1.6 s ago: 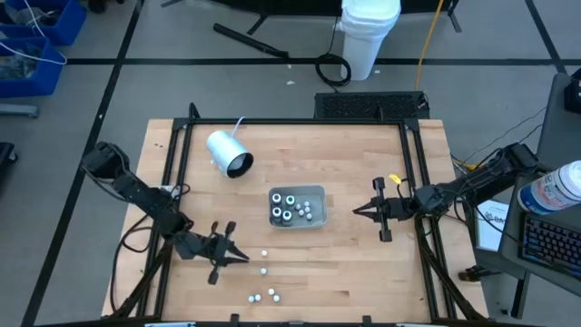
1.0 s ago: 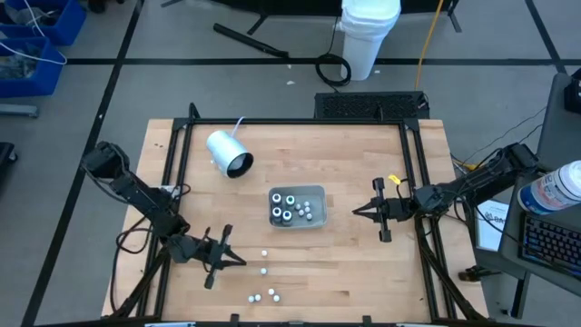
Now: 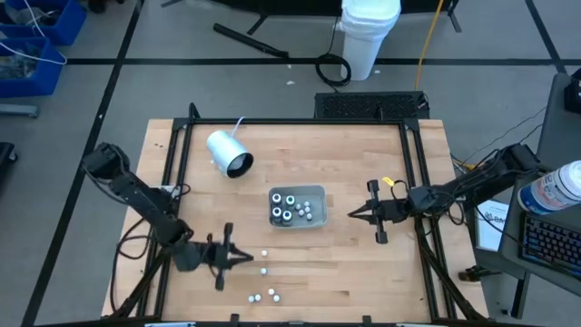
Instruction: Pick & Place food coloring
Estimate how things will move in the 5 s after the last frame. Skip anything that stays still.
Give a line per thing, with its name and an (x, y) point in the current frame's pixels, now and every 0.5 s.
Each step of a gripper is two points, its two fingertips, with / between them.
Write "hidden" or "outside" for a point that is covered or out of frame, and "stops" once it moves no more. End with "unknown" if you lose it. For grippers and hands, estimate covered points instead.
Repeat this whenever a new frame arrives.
robot's left gripper: (255, 259)/(255, 259) (253, 277)/(253, 277) (253, 224)/(253, 224) (240, 216)/(240, 217) (235, 214)/(235, 214) (235, 216)/(235, 216) (254, 235)/(254, 236) (263, 245)/(263, 253) (264, 244)/(264, 256) (265, 246)/(264, 258) (265, 249)/(264, 258)
robot's right gripper: (348, 214)/(348, 214) (372, 212)/(372, 212) (365, 204)/(365, 204) (365, 204)/(365, 204) (360, 200)/(360, 200) (366, 196)/(366, 196) (357, 182)/(357, 182) stops

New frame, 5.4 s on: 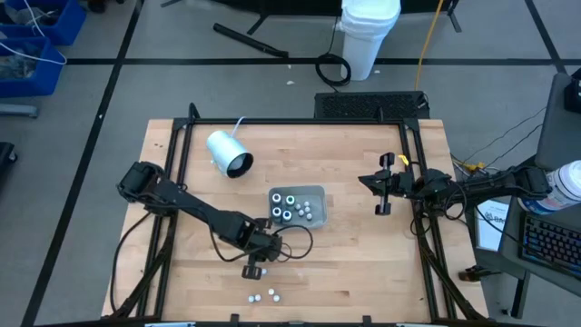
small food coloring bottle with white cap: hidden (420, 312) (416, 302) (413, 300) (415, 301) (415, 301) (415, 301) hidden hidden hidden hidden
robot's left gripper: (268, 254)/(268, 255) (279, 250)/(279, 251) (253, 259)/(252, 264) (240, 270)/(239, 275) (250, 269)/(249, 273) (250, 261)/(249, 266) (247, 263)/(246, 267) (247, 264)/(247, 268) (248, 267)/(248, 272) stops
robot's right gripper: (357, 180)/(357, 180) (355, 183)/(355, 183) (351, 186)/(351, 186) (352, 194)/(352, 194) (351, 195)/(351, 195) (373, 208)/(373, 208) (400, 270)/(400, 269) (416, 303)/(416, 293) (423, 307)/(421, 297) (421, 304)/(418, 293) (407, 299)/(405, 291)

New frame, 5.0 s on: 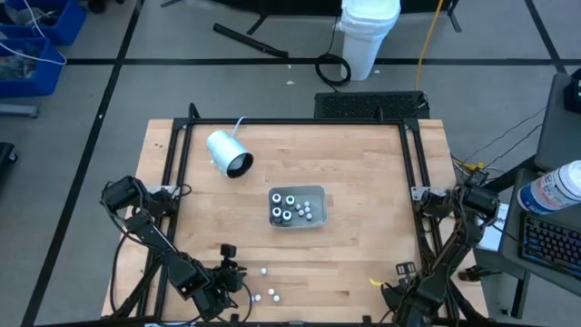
small food coloring bottle with white cap: hidden hidden hidden hidden hidden hidden hidden (316, 219) (313, 203) (309, 198) (306, 202)
robot's right gripper: (407, 299)/(405, 291) (404, 291)/(403, 286) (407, 305)/(407, 295) (411, 305)/(411, 297) (412, 302)/(412, 298) (412, 301)/(412, 298) (383, 289)/(383, 286) (331, 245)/(331, 242) (304, 202)/(305, 200) (311, 195)/(312, 192) (308, 199)/(310, 196)

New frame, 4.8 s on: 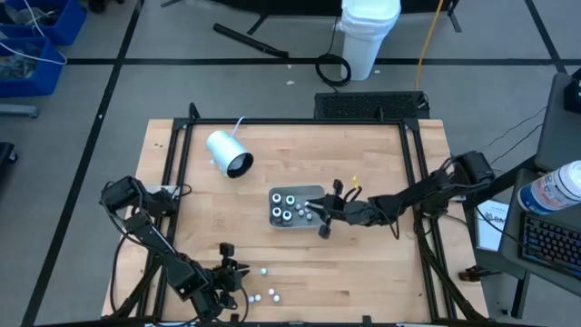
robot's left gripper: (250, 267)/(250, 271) (250, 267)/(250, 271) (250, 267)/(250, 271) (250, 267)/(250, 271) (250, 267)/(250, 271) (250, 267)/(250, 271) (252, 265)/(252, 269) (268, 275)/(267, 279) (275, 282)/(275, 287) (270, 286)/(269, 291) (270, 289)/(268, 294)
robot's right gripper: (306, 203)/(307, 200) (303, 199)/(305, 197) (301, 195)/(302, 193) (301, 195)/(302, 193) (301, 195)/(303, 192) (300, 197)/(303, 191) (308, 206)/(309, 200) (331, 212)/(331, 212) (358, 205)/(358, 205) (365, 222)/(365, 222) (368, 211)/(368, 211)

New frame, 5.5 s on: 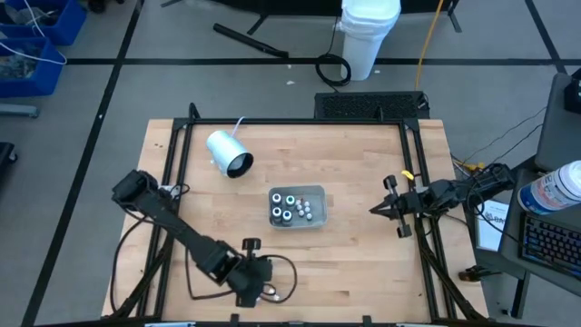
robot's left gripper: (266, 272)/(266, 277) (268, 266)/(268, 271) (265, 265)/(263, 281) (268, 265)/(265, 281) (268, 266)/(266, 281) (267, 265)/(264, 280) (267, 265)/(265, 278) (266, 268)/(265, 273) (263, 268)/(262, 272) (266, 252)/(265, 257) (273, 238)/(272, 243)

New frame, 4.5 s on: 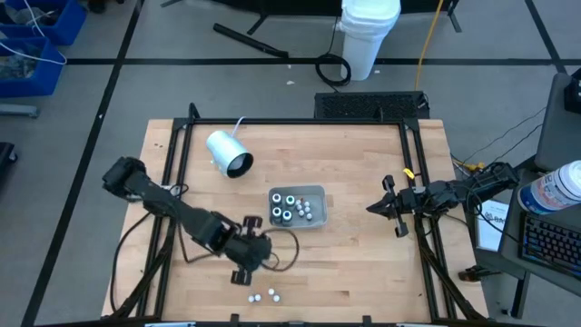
robot's left gripper: (266, 252)/(265, 257) (273, 238)/(272, 243) (303, 225)/(302, 230) (322, 196)/(322, 201) (322, 196)/(321, 200) (318, 198)/(317, 202) (319, 198)/(318, 203) (318, 201)/(317, 205) (315, 199)/(314, 203) (314, 188)/(312, 198) (278, 196)/(279, 207)

